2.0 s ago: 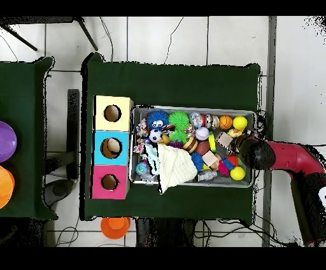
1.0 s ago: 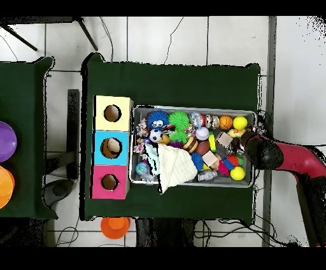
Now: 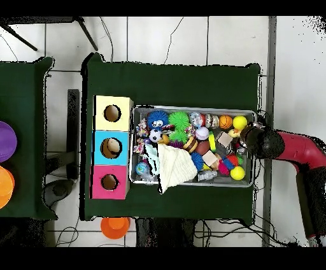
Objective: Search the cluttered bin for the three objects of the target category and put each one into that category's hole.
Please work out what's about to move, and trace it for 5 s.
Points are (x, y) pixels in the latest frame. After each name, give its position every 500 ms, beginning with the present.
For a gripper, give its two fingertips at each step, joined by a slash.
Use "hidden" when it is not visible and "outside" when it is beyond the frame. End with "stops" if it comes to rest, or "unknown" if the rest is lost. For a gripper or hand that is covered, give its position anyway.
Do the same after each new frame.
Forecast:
gripper: (242, 136)/(247, 128) (241, 139)/(246, 131) (236, 140)/(242, 132) (233, 137)/(239, 129) (234, 134)/(240, 125) (235, 131)/(240, 122) (232, 131)/(237, 123) (229, 130)/(233, 122) stops

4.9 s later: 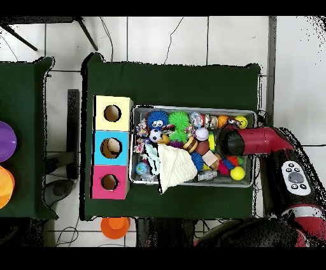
crushed dark red can: hidden hidden (235, 153) (237, 155) (238, 155) (239, 155) (240, 155) (239, 154) hidden (221, 136) (221, 136)
gripper: (229, 131)/(232, 122) (229, 132)/(232, 123) (230, 148)/(233, 139) (233, 153)/(236, 145) (234, 152)/(238, 144) (237, 146)/(239, 141) (238, 143)/(239, 143) (238, 144)/(238, 143) (239, 147)/(239, 146) (247, 140)/(247, 140) (235, 134)/(235, 133)

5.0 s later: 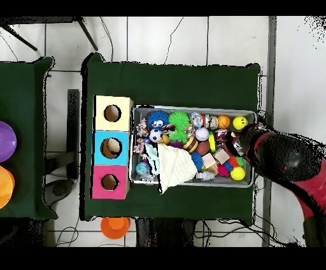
small yellow plush animal: (236, 137) (203, 132) (178, 128) hidden (147, 131) (134, 133) (121, 136) (114, 144) (110, 155) (108, 162) (104, 171)
gripper: (233, 133)/(234, 133) (198, 128)/(199, 127) (167, 121)/(167, 121) (152, 119)/(153, 119) (144, 127)/(144, 126) (134, 127)/(134, 126) (117, 130)/(118, 130) (109, 141)/(110, 141) (105, 151)/(106, 151) (106, 158)/(107, 158) (106, 161)/(106, 160)

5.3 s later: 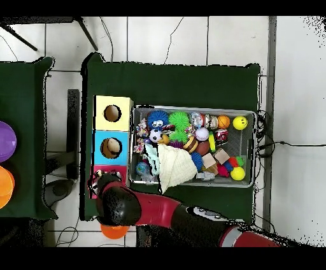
small yellow plush animal: (101, 177) (95, 186) (94, 191) (96, 192) (97, 190) (98, 189) (99, 188) stops
gripper: (100, 171)/(101, 170) (93, 180)/(94, 179) (93, 186)/(94, 186) (95, 187)/(95, 187) (95, 186)/(95, 185) (97, 183)/(98, 183) (99, 183)/(99, 182) stops

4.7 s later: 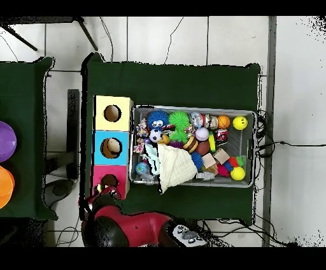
small yellow plush animal: (101, 190) (101, 190) (100, 187) (101, 187) (101, 184) (101, 182) (102, 181) (102, 182) (103, 185) (105, 184) (108, 181)
gripper: (100, 184)/(101, 184) (100, 184)/(100, 183) (99, 182)/(99, 181) (100, 182)/(102, 181) (97, 183)/(106, 178) (96, 182)/(106, 176) (97, 180)/(106, 174) (97, 172)/(106, 166) (102, 183)/(111, 178) (106, 187)/(115, 181) (111, 180)/(120, 175)

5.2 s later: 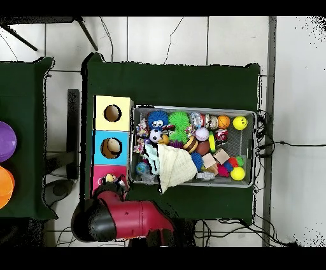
gripper: (112, 180)/(122, 175) (113, 180)/(123, 174) (117, 177)/(120, 175) (118, 173)/(118, 173) (119, 173)/(119, 173) (117, 173)/(117, 173) (113, 180)/(113, 180) (110, 184)/(110, 184) (108, 183)/(108, 183) (108, 182)/(108, 182) (118, 188)/(118, 188)

